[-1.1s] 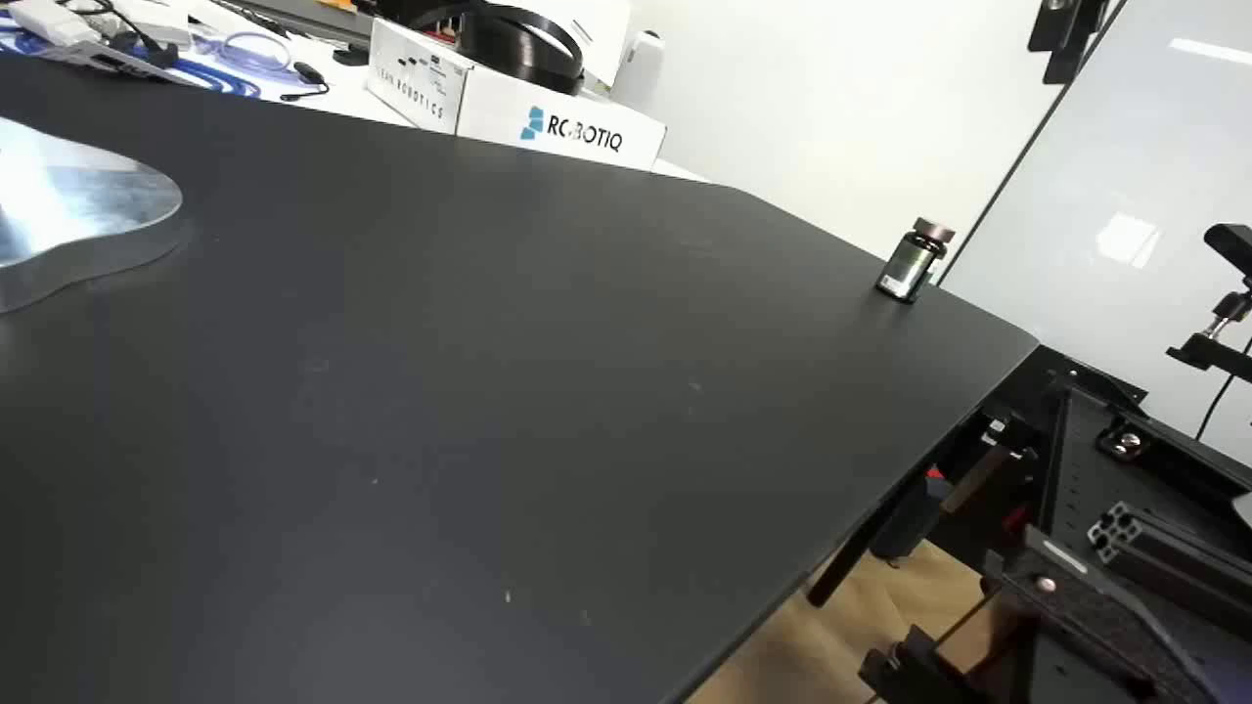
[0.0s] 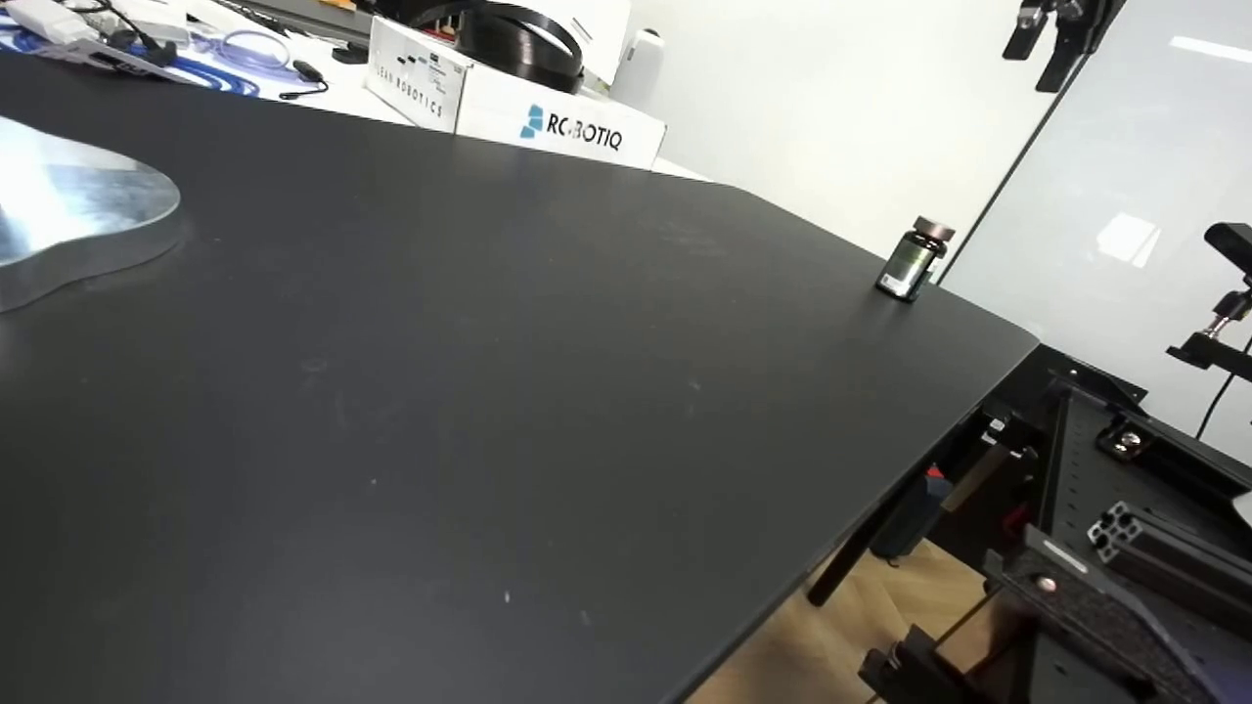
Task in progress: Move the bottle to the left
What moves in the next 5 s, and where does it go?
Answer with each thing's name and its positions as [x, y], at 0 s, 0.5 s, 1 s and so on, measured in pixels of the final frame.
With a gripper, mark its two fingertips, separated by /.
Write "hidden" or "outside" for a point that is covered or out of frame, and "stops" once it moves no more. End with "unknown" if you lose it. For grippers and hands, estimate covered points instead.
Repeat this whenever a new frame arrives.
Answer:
gripper: [1041, 93]/[1013, 64] [1011, 113]/[969, 83] [962, 158]/[908, 134] [973, 196]/[912, 178] [988, 220]/[924, 203] [981, 234]/[919, 217] [971, 232]/[911, 215] [960, 228]/[901, 210] stops

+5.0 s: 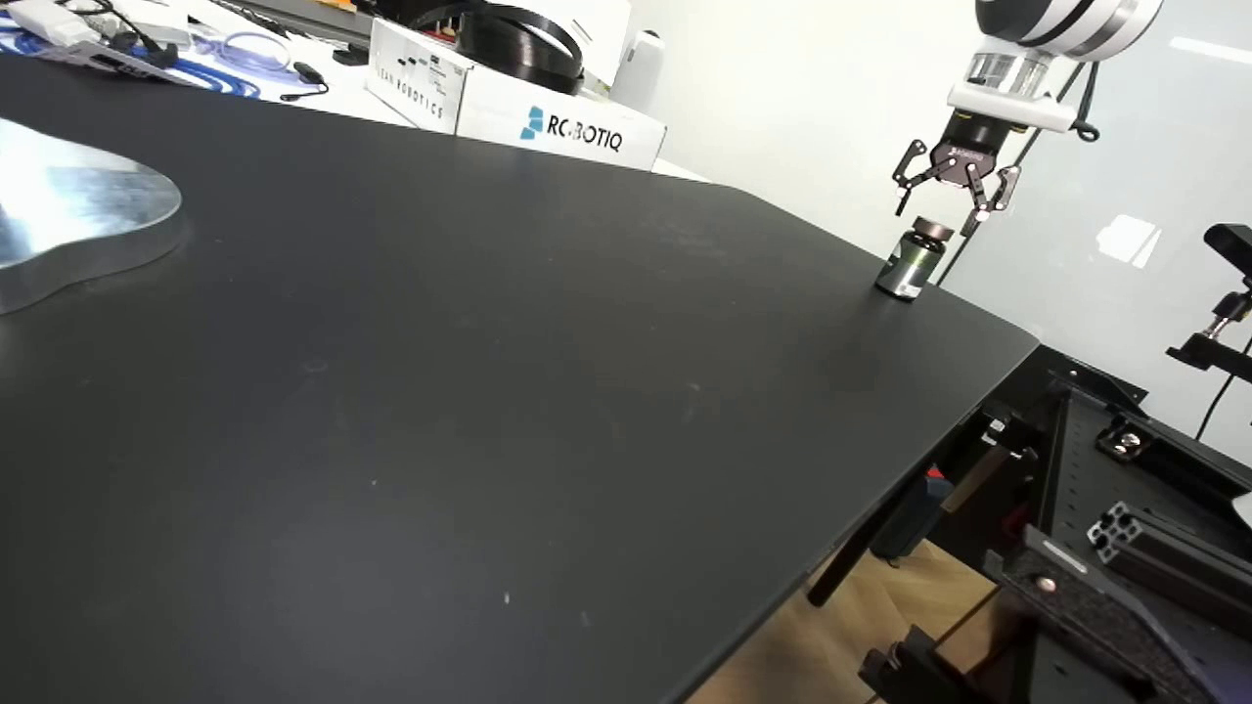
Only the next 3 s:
small dark bottle with green label: [912, 260] [910, 258] [894, 198] [846, 97] [847, 159] [851, 233] [855, 297]
gripper: [959, 235]/[900, 217] [948, 242]/[902, 229] [928, 179]/[891, 165] [890, 75]/[852, 52] [809, 61]/[762, 35] [856, 178]/[807, 164] [897, 254]/[852, 247]

